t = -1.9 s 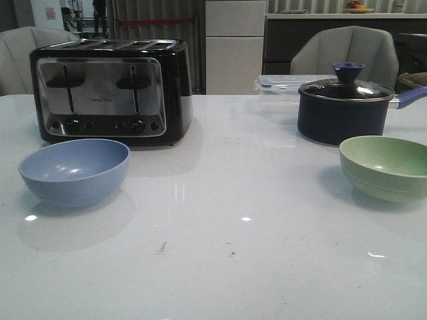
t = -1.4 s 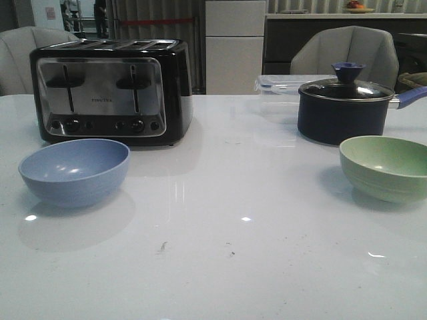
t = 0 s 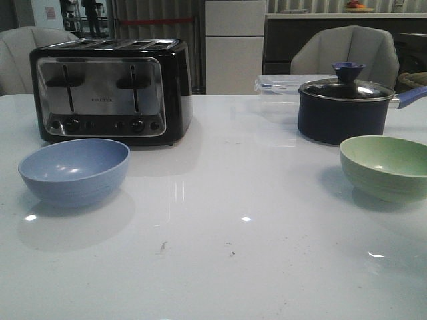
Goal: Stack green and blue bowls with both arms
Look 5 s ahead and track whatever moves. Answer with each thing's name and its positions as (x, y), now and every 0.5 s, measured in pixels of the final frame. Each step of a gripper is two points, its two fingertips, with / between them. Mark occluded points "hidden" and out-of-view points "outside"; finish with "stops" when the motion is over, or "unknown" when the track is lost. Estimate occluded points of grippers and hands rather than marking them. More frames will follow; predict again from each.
green bowl: (390, 169) (390, 169) (390, 169) (390, 169) (374, 139) (341, 123) (230, 176) (204, 199) stops
robot's right gripper: outside outside outside outside outside (370, 107)/(385, 107) (252, 170)/(265, 169) (239, 199)/(258, 198) (230, 200)/(268, 198) (237, 77)/(281, 75) (358, 142)/(402, 129)

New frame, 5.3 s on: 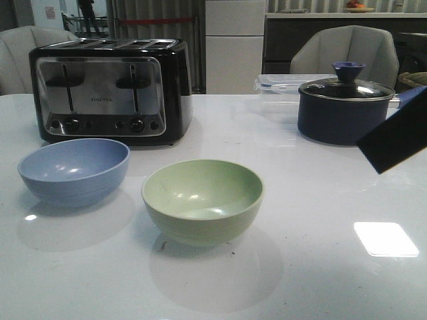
blue bowl: (74, 173) (74, 173) (73, 170) (94, 128) (159, 84) (195, 137) (200, 174) (202, 186) stops
robot's left gripper: outside (0, 158)/(39, 157) (29, 180)/(46, 179) (49, 125)/(58, 124) (121, 74)/(130, 74) (154, 133)/(162, 134) (163, 168)/(171, 169) (162, 176)/(174, 177) (160, 136)/(185, 139) outside outside

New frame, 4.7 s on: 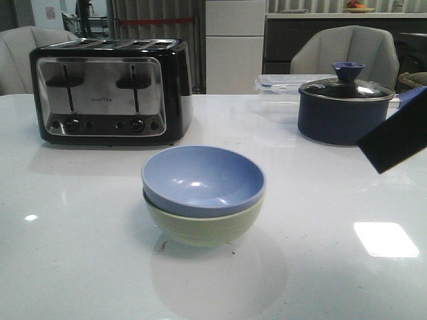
robot's right gripper: (370, 161)/(413, 145) (370, 161)/(413, 145) (386, 158)/(409, 147) (392, 155)/(404, 150) (392, 155)/(404, 150) (392, 155)/(404, 150) (392, 155)/(404, 150) (392, 155)/(404, 150) outside outside outside

